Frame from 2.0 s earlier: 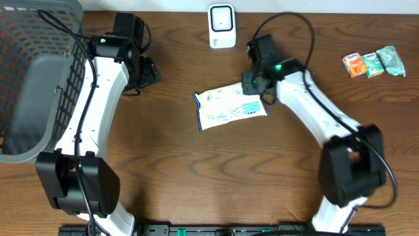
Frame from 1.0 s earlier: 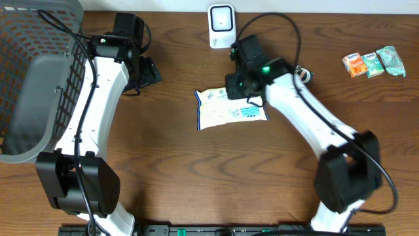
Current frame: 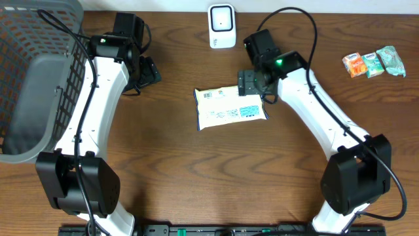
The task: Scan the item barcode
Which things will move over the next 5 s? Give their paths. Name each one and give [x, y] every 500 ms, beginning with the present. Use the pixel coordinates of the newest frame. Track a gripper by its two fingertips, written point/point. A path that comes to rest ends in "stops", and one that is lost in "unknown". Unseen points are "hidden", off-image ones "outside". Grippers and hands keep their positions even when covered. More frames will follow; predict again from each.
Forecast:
robot's right gripper: [245, 86]/[272, 85] [287, 74]/[319, 79] [280, 74]/[312, 80] [271, 74]/[301, 80] [271, 72]/[302, 77] [273, 71]/[304, 70] [261, 85]/[289, 83] [253, 89]/[280, 87] [228, 110]/[253, 110] [232, 120]/[246, 122] [250, 128]/[250, 128]

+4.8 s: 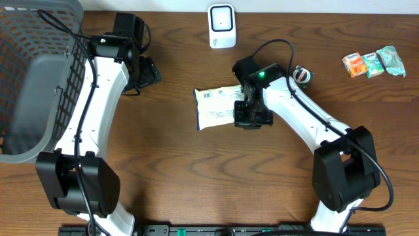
white and yellow snack bag: [231, 105] [231, 105] [231, 105] [231, 105] [228, 98] stops
robot's right gripper: [246, 128]/[246, 128] [253, 134]/[253, 134] [253, 131]/[253, 131] [250, 126]/[250, 126] [258, 89]/[260, 90] [251, 70]/[253, 71] [262, 95]/[263, 95] [257, 88]/[257, 88] [256, 85]/[256, 85] [260, 90]/[260, 90] [244, 75]/[244, 75]

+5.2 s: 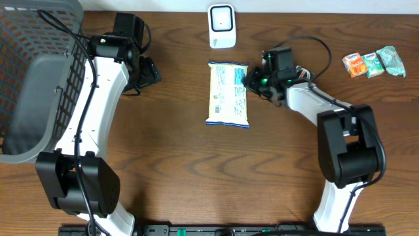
white and yellow snack bag: [228, 94] [228, 94] [228, 94] [228, 94] [228, 94] [228, 94] [227, 94] [224, 92] [231, 69] [229, 44] [227, 31]
robot's right gripper: [244, 80]/[245, 80] [247, 86]/[267, 98] [229, 88]/[252, 97] [222, 90]/[247, 97] [224, 89]/[249, 96] [229, 89]/[256, 93] [225, 98]/[251, 95] [226, 95]/[227, 95] [238, 70]/[238, 70] [240, 35]/[240, 35] [233, 31]/[233, 31]

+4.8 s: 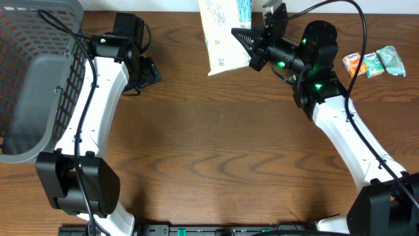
white and yellow snack bag: [227, 30] [227, 33] [264, 68] [274, 97] [258, 109] [256, 103] [248, 76] [228, 13] [224, 15] [248, 12] [343, 35]
robot's right gripper: [233, 30]/[233, 30] [233, 33]/[233, 33] [289, 60]/[289, 60] [264, 101]/[273, 92] [246, 91]/[275, 81] [252, 105]/[264, 103] [250, 71]/[250, 71] outside [229, 4]/[229, 4] outside [361, 28]/[391, 27]

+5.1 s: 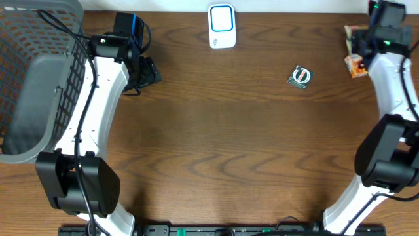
white and yellow snack bag: [365, 41] [365, 34] stops
small dark green box with round logo: [301, 77] [301, 77] [301, 77] [300, 77] [275, 83] [246, 94] [242, 96] hidden hidden hidden hidden
robot's right gripper: [367, 39]/[404, 38] [324, 42]/[355, 43] [299, 52]/[327, 57] [297, 63]/[324, 71] [271, 75]/[288, 78] [235, 100]/[251, 94] [236, 96]/[249, 93] [227, 102]/[227, 102] [248, 104]/[248, 104] [233, 101]/[233, 101] [227, 98]/[227, 98]

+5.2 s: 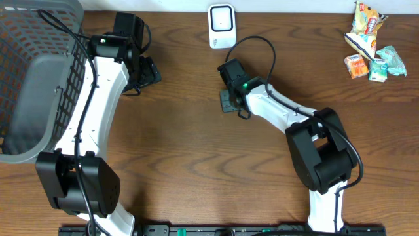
small dark green box with round logo: hidden [263, 83] [263, 83] [263, 83] [263, 83] [255, 86] [241, 89] [228, 86] [229, 81] [226, 70] [224, 38]
robot's right gripper: [234, 101]/[234, 101] [275, 86]/[275, 86] [254, 63]/[281, 64] [252, 74]/[274, 73] [253, 80]/[270, 79] [248, 83]/[262, 83] [225, 81]/[235, 87] [221, 73]/[225, 88] [221, 69]/[224, 84] [223, 59]/[232, 67] [217, 30]/[232, 32]

